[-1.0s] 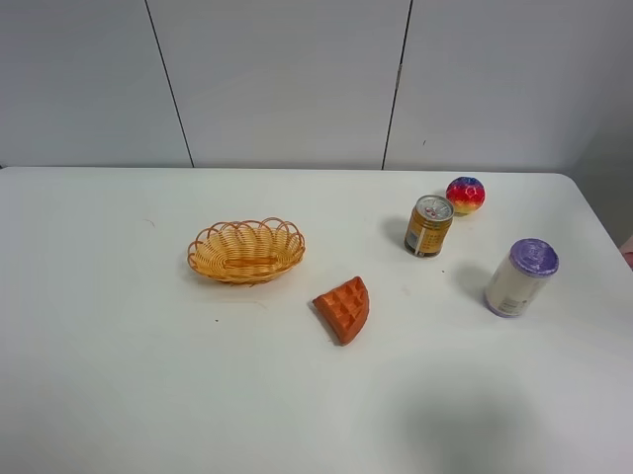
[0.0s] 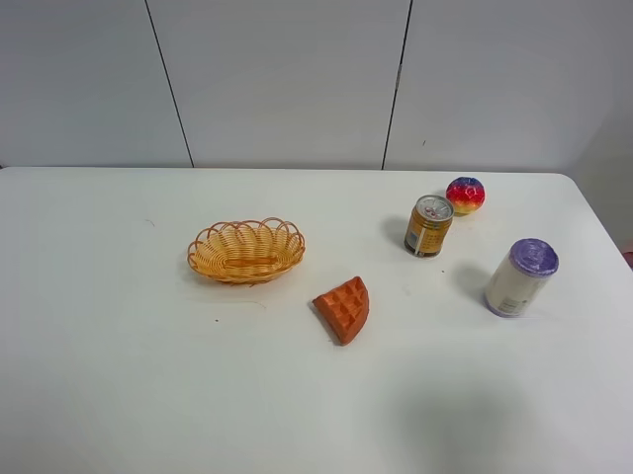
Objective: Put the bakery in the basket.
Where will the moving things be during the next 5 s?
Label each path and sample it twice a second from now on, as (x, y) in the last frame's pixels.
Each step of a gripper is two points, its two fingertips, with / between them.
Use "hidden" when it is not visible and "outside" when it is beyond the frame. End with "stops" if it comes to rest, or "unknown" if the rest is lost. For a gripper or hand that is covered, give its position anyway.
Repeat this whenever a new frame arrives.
orange-brown waffle wedge: (344, 309) (344, 309) (344, 309) (344, 309) (344, 310) (344, 315) (343, 319) (324, 257) (270, 240) (250, 236) (246, 240)
black robot gripper: outside (442, 285)/(481, 294) (375, 292)/(403, 296) (317, 288)/(336, 306) (309, 294)/(326, 313) (306, 305)/(325, 322) (303, 316)/(325, 331) (283, 252)/(305, 265) (227, 235)/(249, 249) (253, 194)/(277, 205) (316, 142)/(343, 147)

